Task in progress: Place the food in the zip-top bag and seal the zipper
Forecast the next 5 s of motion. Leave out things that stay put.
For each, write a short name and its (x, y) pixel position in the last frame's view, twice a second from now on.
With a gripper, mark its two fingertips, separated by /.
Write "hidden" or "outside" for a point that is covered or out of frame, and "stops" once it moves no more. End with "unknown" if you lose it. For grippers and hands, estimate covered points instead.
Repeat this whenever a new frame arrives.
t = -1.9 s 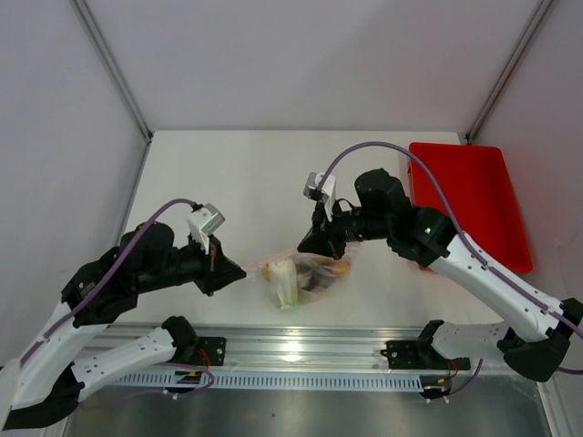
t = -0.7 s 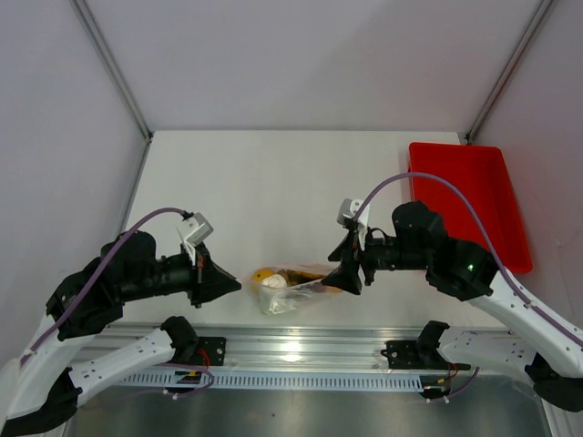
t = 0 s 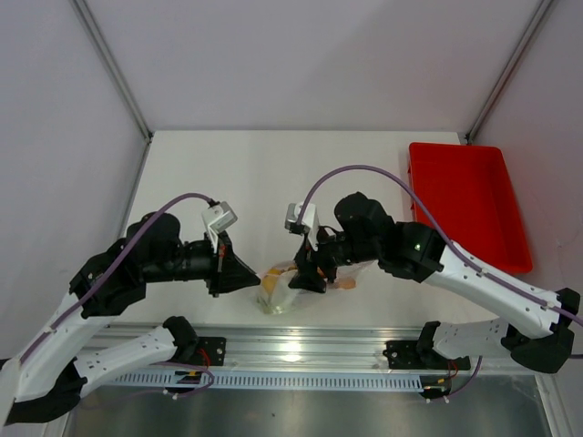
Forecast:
clear zip-top bag of food: (310, 284) (312, 285) (312, 283) (310, 285) (311, 288) (314, 291) (314, 296) (313, 304) (312, 306) (312, 303) (313, 299)
robot's left gripper: (261, 278)/(261, 278) (247, 257)/(264, 280) (245, 260)/(262, 285) (267, 261)/(271, 270) (270, 271)/(270, 271) (279, 275)/(279, 275) (279, 277)/(279, 277) (279, 276)/(279, 276) (280, 276)/(280, 276) (278, 275)/(279, 278) (284, 273)/(285, 279)
robot's right gripper: (289, 284)/(293, 264) (289, 270)/(289, 270) (291, 266)/(291, 266) (291, 267)/(291, 267) (291, 268)/(293, 258) (265, 275)/(265, 262) (265, 270)/(266, 259) (271, 276)/(273, 263) (277, 273)/(277, 271) (277, 268)/(278, 266) (279, 265)/(279, 264)

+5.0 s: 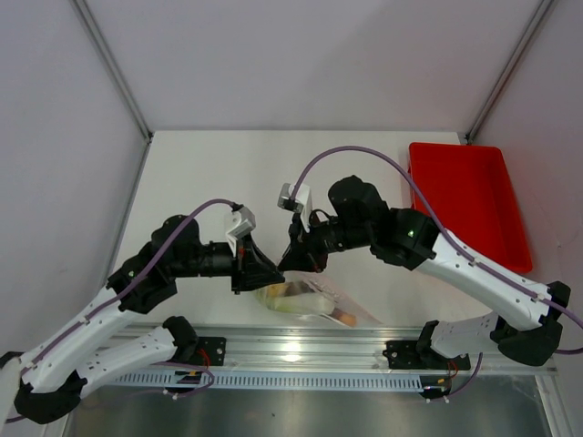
clear zip-top bag of food: (313, 299) (314, 295) (309, 291) (311, 289) (315, 288) (311, 284) (307, 285) (308, 276) (331, 251) (341, 250) (314, 253)
robot's left gripper: (285, 274)/(286, 278) (286, 261)/(291, 278) (287, 267)/(287, 267) (284, 255)/(284, 255) (276, 244)/(286, 265) (287, 254)/(299, 279) (305, 268)/(305, 270) (267, 240)/(286, 261) (291, 235)/(316, 259) (302, 231)/(334, 253) (301, 233)/(334, 253)
robot's right gripper: (279, 265)/(279, 264) (280, 263)/(281, 262) (281, 258)/(282, 257) (285, 255)/(285, 254) (302, 258)/(302, 257) (288, 252)/(289, 251) (284, 252)/(284, 252) (290, 238)/(291, 237) (324, 204)/(325, 204) (330, 192)/(331, 193) (324, 198)/(325, 199)

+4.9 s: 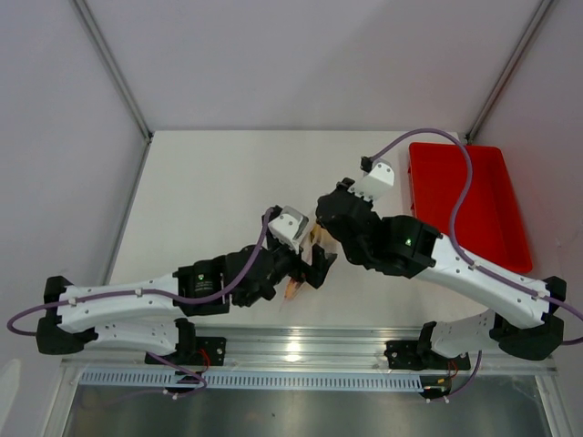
clear zip-top bag of food: (312, 252) (324, 257) (323, 259) (322, 260) (307, 267) (295, 279) (292, 289) (292, 290) (293, 292) (290, 288) (291, 285)
robot's left gripper: (303, 232)/(335, 253) (296, 233)/(330, 252) (308, 241)/(332, 258) (319, 248)/(323, 251) (300, 256)/(300, 256) (285, 276)/(285, 276) (282, 287)/(282, 287) (281, 288)/(281, 288) (274, 270)/(280, 288) (277, 234)/(285, 249) (280, 235)/(285, 244)
robot's right gripper: (324, 199)/(325, 199) (324, 198)/(326, 199) (320, 197)/(321, 198) (319, 197)/(320, 198) (305, 194)/(331, 196) (323, 238)/(337, 219) (314, 263)/(313, 242) (306, 255)/(306, 255) (297, 256)/(297, 256) (281, 255)/(281, 255) (283, 248)/(283, 248)

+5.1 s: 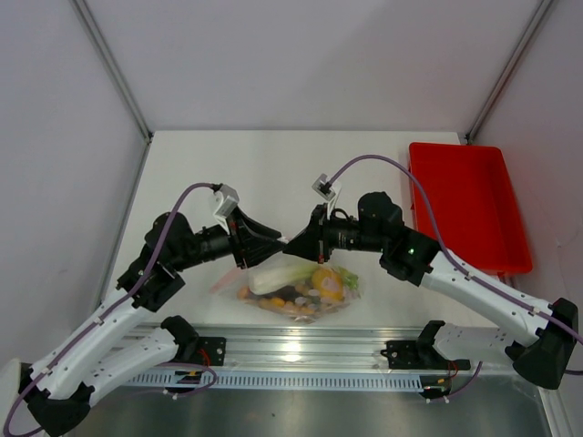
robot's left gripper: (282, 234)/(287, 243) (288, 241)/(289, 241) (285, 245)/(285, 245) (280, 253)/(280, 253) (283, 260)/(283, 260) (283, 263)/(283, 263) (282, 265)/(282, 265) (281, 259)/(281, 260) stops
robot's right gripper: (283, 249)/(283, 249) (283, 247)/(283, 247) (285, 243)/(285, 243) (282, 247)/(283, 245) (287, 261)/(288, 254) (283, 262)/(283, 260) (281, 265)/(281, 265) (292, 214)/(292, 214) (300, 257)/(298, 239) (279, 280)/(277, 266) (274, 271)/(274, 271)

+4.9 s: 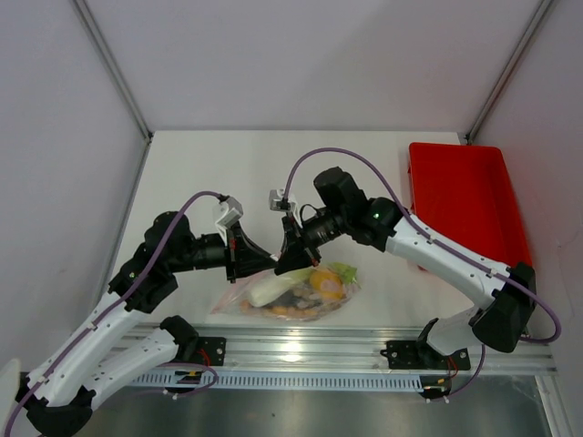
clear zip-top bag of food: (290, 290) (290, 284) (290, 287) (290, 289) (289, 290) (288, 287) (289, 285) (276, 291) (278, 293) (284, 294) (292, 293)
robot's left gripper: (278, 262)/(278, 262) (277, 254)/(277, 254) (275, 262)/(275, 263) (275, 263)/(275, 263) (273, 264)/(273, 264) (270, 257)/(270, 257) (269, 253)/(269, 254) (273, 249)/(273, 249) (288, 254)/(288, 254) (289, 255)/(289, 255) (288, 261)/(289, 262)
robot's right gripper: (274, 272)/(274, 272) (278, 247)/(278, 247) (288, 230)/(289, 225) (280, 279)/(276, 256) (269, 275)/(269, 275) (268, 261)/(268, 261) (269, 255)/(269, 255) (269, 262)/(269, 262) (283, 266)/(283, 266) (290, 259)/(290, 259) (291, 256)/(291, 256)

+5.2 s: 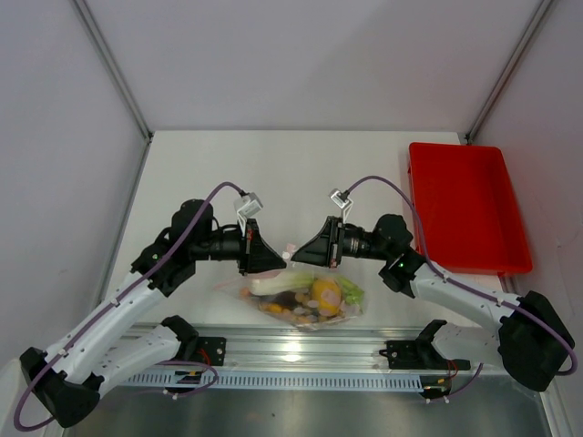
robot's left gripper: (286, 264)/(286, 264) (286, 262)/(286, 262) (288, 254)/(288, 254) (289, 254)/(289, 254) (289, 253)/(289, 253) (289, 253)/(289, 253) (289, 254)/(289, 254) (289, 254)/(289, 254) (294, 246)/(298, 255) (300, 250)/(300, 250) (291, 256)/(291, 256)
robot's right gripper: (290, 255)/(290, 255) (289, 254)/(291, 251) (295, 263)/(296, 258) (295, 238)/(297, 234) (294, 232)/(295, 230) (292, 238)/(293, 236) (294, 242)/(295, 240) (297, 240)/(297, 240) (299, 240)/(299, 240) (298, 240)/(298, 240) (302, 235)/(302, 235)

